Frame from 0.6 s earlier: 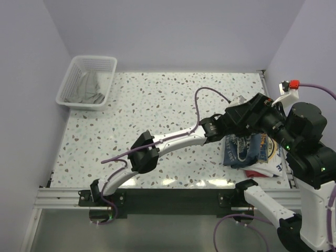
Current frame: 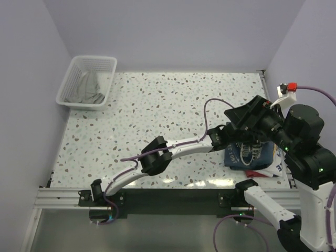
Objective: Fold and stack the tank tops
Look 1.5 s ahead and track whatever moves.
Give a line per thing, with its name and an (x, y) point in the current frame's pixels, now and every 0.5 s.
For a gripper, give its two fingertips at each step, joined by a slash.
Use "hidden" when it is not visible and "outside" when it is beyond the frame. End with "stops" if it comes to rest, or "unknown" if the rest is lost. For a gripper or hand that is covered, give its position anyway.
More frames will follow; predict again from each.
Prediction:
robot's left gripper: (264, 141)/(270, 140) (261, 139)/(269, 139) (220, 125)/(228, 125) (166, 113)/(177, 113)
robot's right gripper: (226, 110)/(239, 115) (225, 110)/(238, 115) (221, 106)/(234, 111) (210, 107)/(225, 112)

